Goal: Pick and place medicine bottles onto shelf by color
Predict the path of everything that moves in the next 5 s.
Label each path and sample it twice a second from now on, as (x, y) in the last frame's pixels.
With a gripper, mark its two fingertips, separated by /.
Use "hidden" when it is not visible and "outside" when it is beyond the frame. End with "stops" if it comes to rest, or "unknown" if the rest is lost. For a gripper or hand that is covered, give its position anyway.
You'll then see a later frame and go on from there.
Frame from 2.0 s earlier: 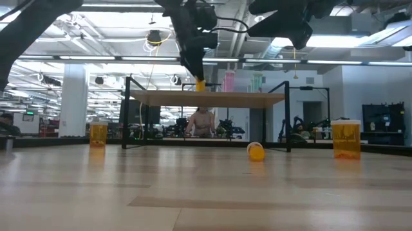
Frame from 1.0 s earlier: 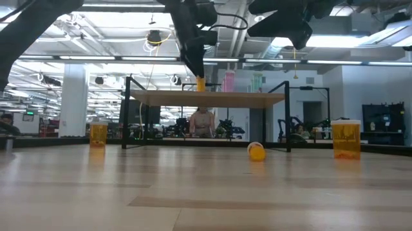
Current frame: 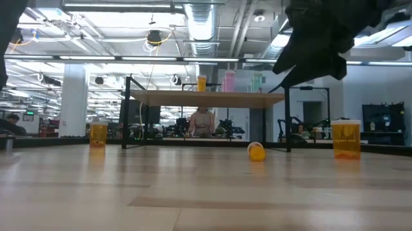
slim amber pill bottle: (256, 151) (256, 151) (256, 151) (256, 151) (256, 151) (247, 151) (239, 151) stops
robot's right gripper: (273, 73)/(282, 87) (281, 90)/(292, 103) (238, 92)/(250, 108) (241, 112)/(256, 124) (254, 115)/(270, 124) (252, 147)/(270, 154) (246, 138)/(261, 143) (251, 119)/(259, 118) (267, 136)/(275, 132) (262, 130)/(268, 127) (308, 126)/(312, 124)

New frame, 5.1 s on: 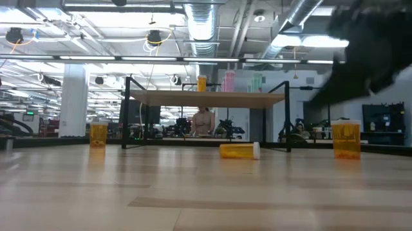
slim amber pill bottle: (239, 151) (239, 151) (239, 151) (239, 151) (239, 151) (234, 151) (233, 151) (232, 151) (226, 104) (229, 63) (229, 53)
robot's left gripper: outside outside outside outside outside outside outside outside outside (201, 23)/(195, 13) (217, 48)/(210, 40)
robot's right gripper: (305, 106)/(309, 107) (286, 87)/(288, 89) (277, 142)/(279, 142) (280, 125)/(280, 128) (254, 140)/(260, 140) (248, 152)/(256, 152) (242, 147)/(251, 150) (244, 150)/(249, 152) (238, 98)/(241, 106) (249, 50)/(248, 63) (246, 44)/(246, 57)

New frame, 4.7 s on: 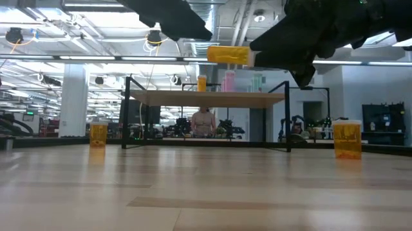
slim amber pill bottle: (231, 55) (228, 52) (227, 49) (226, 48) (225, 46) (223, 43) (225, 40) (235, 16) hidden hidden hidden
robot's left gripper: (210, 38)/(202, 29) (218, 48)/(211, 41) (215, 46)/(211, 42) (214, 46)/(211, 43) (213, 50)/(210, 47) (213, 55)/(210, 52) (213, 55)/(211, 52) (232, 13)/(228, 7) outside outside outside
robot's right gripper: (249, 50)/(249, 62) (245, 43)/(245, 56) (245, 41)/(245, 55) (244, 39)/(244, 53) (242, 26)/(242, 45) (240, 18)/(240, 38) outside/(246, 12) outside outside outside/(256, 4) outside

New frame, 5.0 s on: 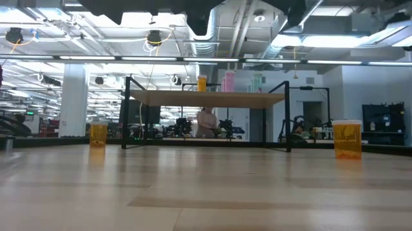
robot's left gripper: outside outside outside outside outside (236, 5)/outside (248, 4)/outside outside outside stops
robot's right gripper: outside outside outside outside outside outside/(240, 10) stops

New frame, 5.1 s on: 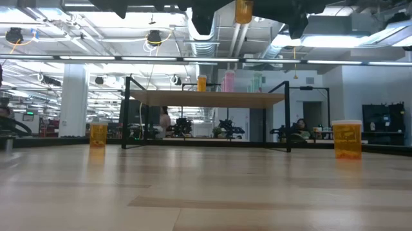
slim amber pill bottle: (244, 4) (230, 23) (213, 45) (202, 67) (201, 79) stops
robot's left gripper: outside outside (213, 34)/(217, 31) (198, 57)/(203, 54) (201, 71)/(206, 69) (199, 73)/(204, 72) (198, 76)/(205, 74) (195, 71)/(203, 69) (181, 26)/(187, 22) (117, 44)/(122, 42) (98, 77)/(104, 77)
robot's right gripper: outside/(241, 10) outside/(253, 14) outside/(273, 10) outside/(270, 13) stops

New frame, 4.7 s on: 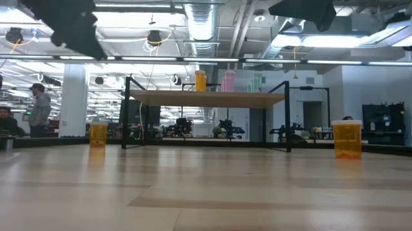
wide amber pill bottle: (98, 134) (98, 134) (98, 134) (98, 134) (98, 134) (98, 134) (98, 134) (98, 134) (98, 134) (100, 107) (115, 72)
robot's left gripper: (101, 61)/(106, 60) (92, 88)/(99, 89) (93, 105)/(100, 106) (95, 87)/(97, 91) (95, 96)/(90, 97) (98, 113)/(97, 113) (99, 121)/(99, 122) (100, 126)/(100, 126) (100, 125)/(100, 126) (105, 98)/(106, 98) (117, 63)/(118, 62)

